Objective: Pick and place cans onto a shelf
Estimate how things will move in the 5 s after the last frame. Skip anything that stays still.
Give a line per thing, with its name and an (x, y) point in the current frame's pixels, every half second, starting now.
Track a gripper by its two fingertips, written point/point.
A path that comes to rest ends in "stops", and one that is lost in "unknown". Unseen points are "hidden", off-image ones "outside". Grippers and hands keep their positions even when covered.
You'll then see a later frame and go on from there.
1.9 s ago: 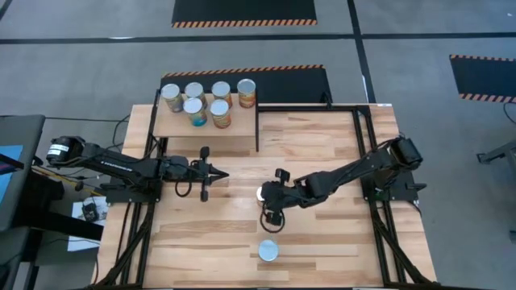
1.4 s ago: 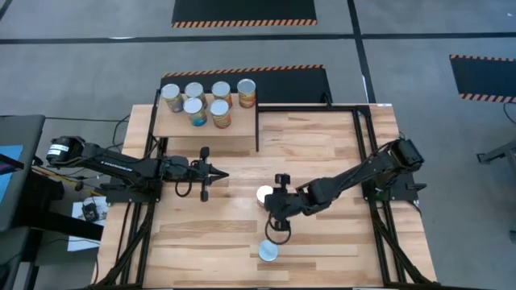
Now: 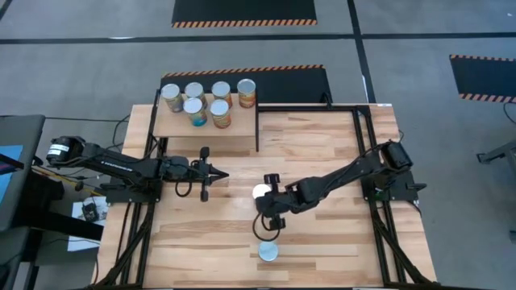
orange-labeled can: (262, 194) (254, 162) (246, 130) (243, 117) (244, 116) (245, 115) stops
robot's left gripper: (229, 175)/(229, 175) (229, 175)/(229, 175) (229, 175)/(229, 175) (229, 175)/(229, 175) (229, 176)/(229, 176) (229, 176)/(229, 176) (229, 176)/(229, 176) (229, 177)/(229, 177) (229, 177)/(229, 177) (228, 191)/(228, 191) (241, 225)/(241, 225)
robot's right gripper: (261, 202)/(261, 201) (243, 174)/(243, 174) (242, 124)/(242, 123) (240, 122)/(240, 121) (241, 117)/(241, 116) (240, 118)/(242, 113) (240, 124)/(240, 123) (245, 124)/(245, 124) (243, 132)/(244, 132) (248, 175)/(248, 175) (272, 190)/(272, 189)

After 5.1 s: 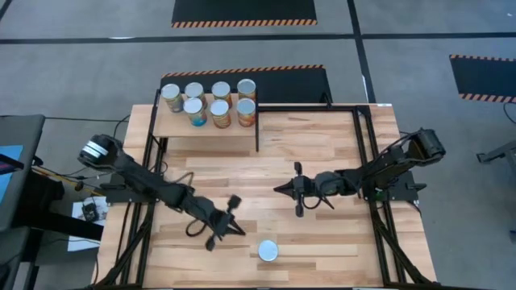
pale-labeled can with silver lid: (268, 250) (268, 250) (268, 250) (268, 250) (266, 245) (248, 223) (226, 198) (188, 160) (168, 131) (172, 124) (173, 117)
robot's left gripper: (244, 233)/(244, 233) (258, 252)/(255, 257) (258, 252)/(254, 255) (262, 252)/(257, 255) (262, 253)/(261, 253) (255, 243)/(255, 243) (226, 209)/(226, 209) (187, 162)/(187, 162) (166, 135)/(166, 135) (175, 128)/(175, 128) (175, 119)/(175, 119)

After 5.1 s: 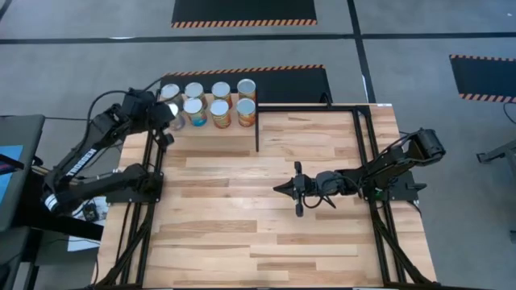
robot's left gripper: (174, 118)/(174, 118) (175, 115)/(175, 115) (174, 113)/(175, 114) (174, 110)/(175, 113) (174, 113)/(175, 116) (183, 143)/(183, 143) (187, 145)/(187, 145) (192, 145)/(192, 145) (200, 151)/(200, 151) (205, 157)/(205, 157) (204, 159)/(204, 159)
robot's right gripper: (274, 189)/(274, 189) (274, 189)/(274, 189) (274, 189)/(274, 189) (274, 189)/(274, 189) (274, 189)/(274, 189) (274, 189)/(274, 189) (273, 184)/(273, 183) (273, 179)/(273, 179) (293, 159)/(293, 158) (310, 153)/(310, 152) (319, 147)/(320, 147)

